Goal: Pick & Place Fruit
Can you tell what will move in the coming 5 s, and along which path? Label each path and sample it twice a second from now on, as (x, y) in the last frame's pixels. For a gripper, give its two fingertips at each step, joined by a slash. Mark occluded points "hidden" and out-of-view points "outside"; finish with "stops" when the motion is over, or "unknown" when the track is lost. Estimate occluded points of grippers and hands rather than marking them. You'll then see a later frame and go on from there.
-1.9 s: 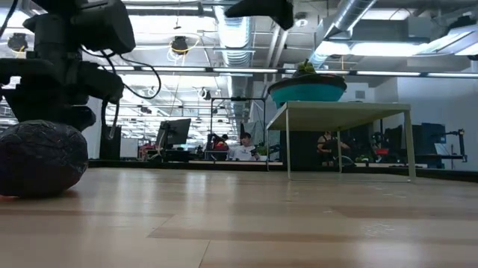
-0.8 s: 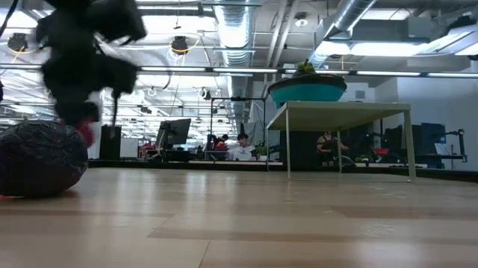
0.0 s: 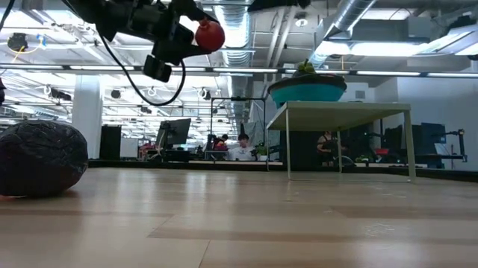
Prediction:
red pomegranate: (210, 36) (217, 40) (219, 37) (220, 33) (219, 33) (240, 30) hidden hidden hidden hidden hidden
robot's left gripper: (211, 51)/(218, 27) (218, 56)/(225, 34) (221, 51)/(227, 29) (222, 48)/(227, 25) (222, 47)/(228, 22) (224, 46)/(229, 7) (219, 18)/outside (218, 10)/outside (221, 16)/outside stops
robot's right gripper: outside/(247, 7) (205, 31)/(237, 48) (199, 34)/(229, 49) (202, 32)/(231, 48) (206, 36)/(223, 46) (213, 33)/(231, 46) outside/(295, 1) (309, 44)/(320, 52) (310, 91)/(322, 96) (309, 92)/(324, 98) (322, 76)/(338, 81)

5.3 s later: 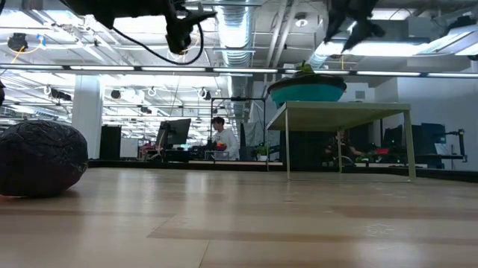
small orange: hidden hidden hidden hidden hidden (167, 77) (218, 66) (281, 52) (279, 68) (282, 78) (282, 78)
robot's left gripper: (216, 13)/outside (143, 25)/outside (38, 136)/(54, 125) (28, 169)/(50, 168) (26, 176)/(43, 176) (130, 125)/(142, 112) (250, 58)/(259, 43) (281, 59)/(289, 47) (278, 73)/(288, 63) (279, 74)/(290, 62) (260, 40)/(267, 29)
robot's right gripper: (324, 45)/(339, 54) outside/(320, 14) (316, 31)/(340, 42) (321, 10)/(340, 21) outside/(353, 5) outside outside outside outside outside outside

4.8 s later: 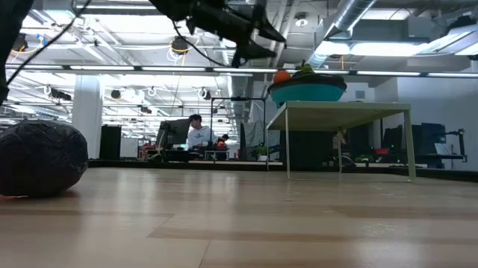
red apple: hidden hidden hidden hidden hidden hidden hidden hidden hidden (55, 164) (85, 152)
dark wrinkled avocado: (37, 159) (37, 159) (37, 159) (37, 159) (37, 159) (37, 159) (36, 158) (31, 158) (56, 163) (121, 163) (160, 162)
robot's left gripper: (277, 54)/(284, 41) (228, 25)/(232, 13) (149, 38)/(149, 24) (101, 71)/(101, 55) (91, 88)/(93, 71) (80, 77)/(80, 58) stops
robot's right gripper: outside outside outside outside/(289, 20) (189, 19)/(204, 51) (100, 58)/(120, 94) (36, 98)/(72, 128) (31, 130)/(78, 156) (33, 139)/(81, 152) (28, 157)/(68, 159) (40, 161)/(64, 163)

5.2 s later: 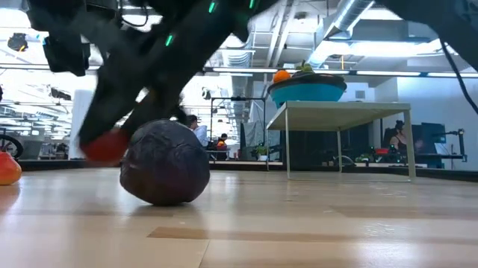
red apple: (105, 144) (221, 48) hidden hidden hidden hidden hidden hidden hidden hidden hidden
dark wrinkled avocado: (165, 163) (164, 163) (164, 162) (164, 162) (164, 162) (164, 162) (164, 162) (164, 162) (167, 162) (176, 162) (185, 162)
robot's left gripper: (81, 75)/(79, 57) (90, 76)/(88, 59) (96, 75)/(96, 58) (99, 73)/(98, 56) (101, 71)/(101, 54) (103, 70)/(102, 52) (104, 69)/(103, 51) (105, 68)/(104, 50) (102, 66)/(100, 48) stops
robot's right gripper: (81, 142)/(105, 150) (214, 2)/(226, 20) (285, 45)/(297, 50) (299, 76)/(311, 79) (298, 76)/(312, 80) (299, 58)/(310, 62) outside/(281, 1) outside (214, 43)/(187, 104) (141, 128)/(144, 141) (171, 206)/(165, 197)

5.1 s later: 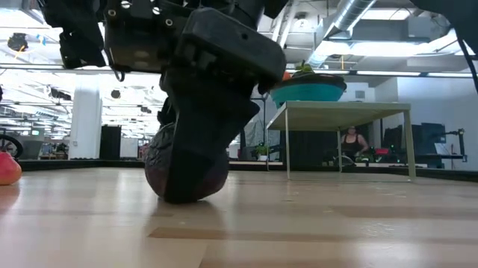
dark wrinkled avocado: (187, 162) hidden hidden hidden (362, 1) (358, 4) (358, 4) (358, 4) (360, 1) hidden hidden
robot's left gripper: (103, 66)/(101, 47) (105, 64)/(104, 45) (148, 15)/outside outside outside outside outside outside outside outside (227, 6)/outside
robot's right gripper: (175, 207)/(168, 198) (193, 21)/(192, 61) outside outside outside outside outside outside outside outside/(259, 19) outside

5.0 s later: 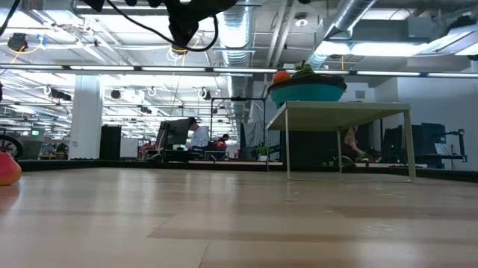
dark wrinkled avocado: hidden hidden hidden hidden (273, 5) (321, 13) (314, 49) (310, 71) hidden hidden hidden
robot's left gripper: (227, 6)/outside (225, 9)/outside (224, 12)/outside (225, 11)/outside (227, 23)/outside (224, 7)/outside (224, 9)/outside (224, 16)/outside stops
robot's right gripper: outside outside outside outside outside/(260, 19) (318, 7)/(326, 19) (306, 60)/(317, 67) (299, 81)/(312, 89) (299, 80)/(313, 89) (299, 76)/(315, 87) (307, 57)/(322, 70)

